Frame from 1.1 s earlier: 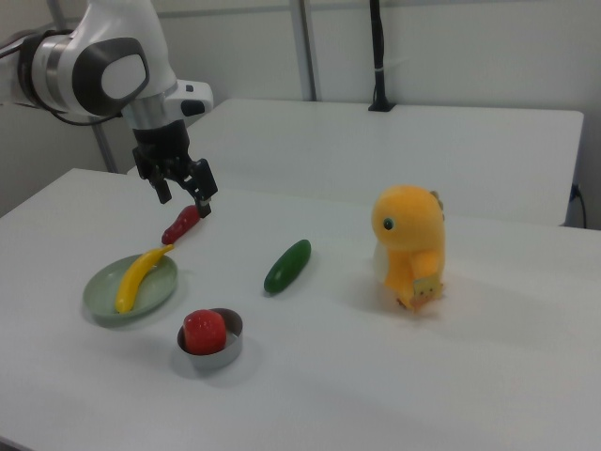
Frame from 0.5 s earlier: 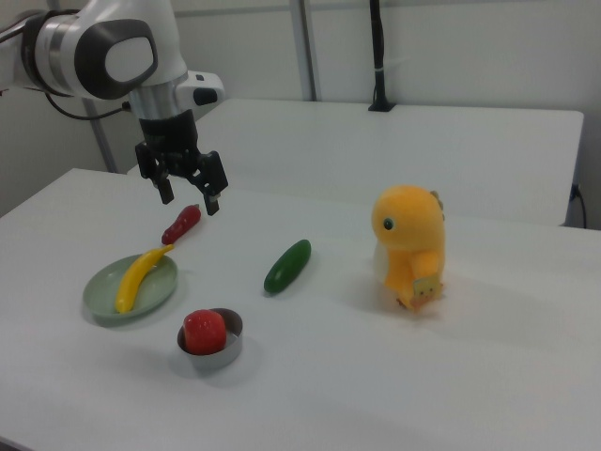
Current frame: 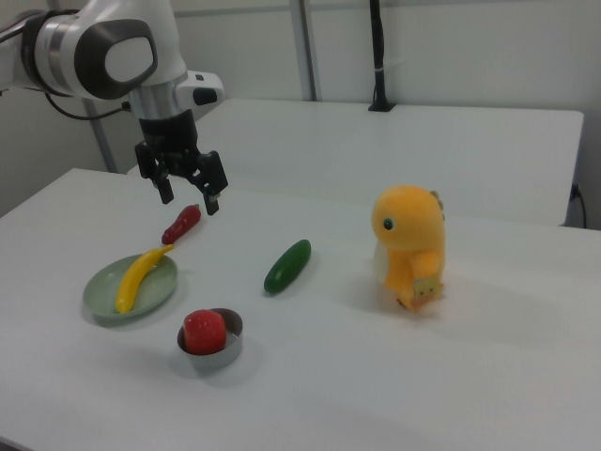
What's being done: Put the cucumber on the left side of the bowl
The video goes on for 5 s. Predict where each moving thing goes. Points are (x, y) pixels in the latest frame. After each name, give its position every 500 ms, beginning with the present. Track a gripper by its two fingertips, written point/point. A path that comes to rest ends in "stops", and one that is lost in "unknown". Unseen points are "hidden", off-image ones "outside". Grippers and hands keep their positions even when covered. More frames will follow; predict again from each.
green cucumber: (287, 266) (287, 266) (287, 266) (287, 266) (287, 266) (289, 263) (295, 255) (263, 259) (220, 268) (177, 277) (169, 288)
gripper: (213, 212)/(172, 202) (231, 206)/(195, 194) (250, 212)/(216, 200) (278, 239)/(244, 230) (296, 268)/(263, 261) (303, 279)/(274, 273) (302, 275)/(285, 273) (287, 257)/(269, 256) (223, 280)/(205, 279) (182, 285)/(164, 284) (173, 300)/(155, 298)

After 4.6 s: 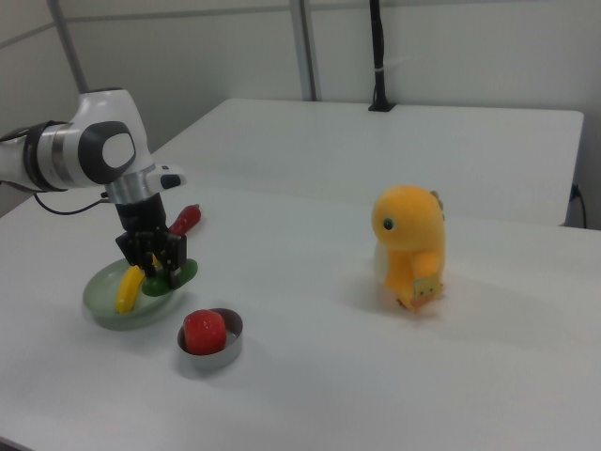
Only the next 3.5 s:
green cucumber: (170, 278) (169, 290) (168, 303) (168, 315) (170, 328) (172, 336) stops
gripper: (177, 286)/(159, 285) (172, 303)/(155, 301) (170, 316)/(153, 313) (174, 319)/(156, 316) (180, 324)/(157, 320) (185, 318)/(151, 312) (194, 249)/(160, 244) (200, 215)/(167, 205)

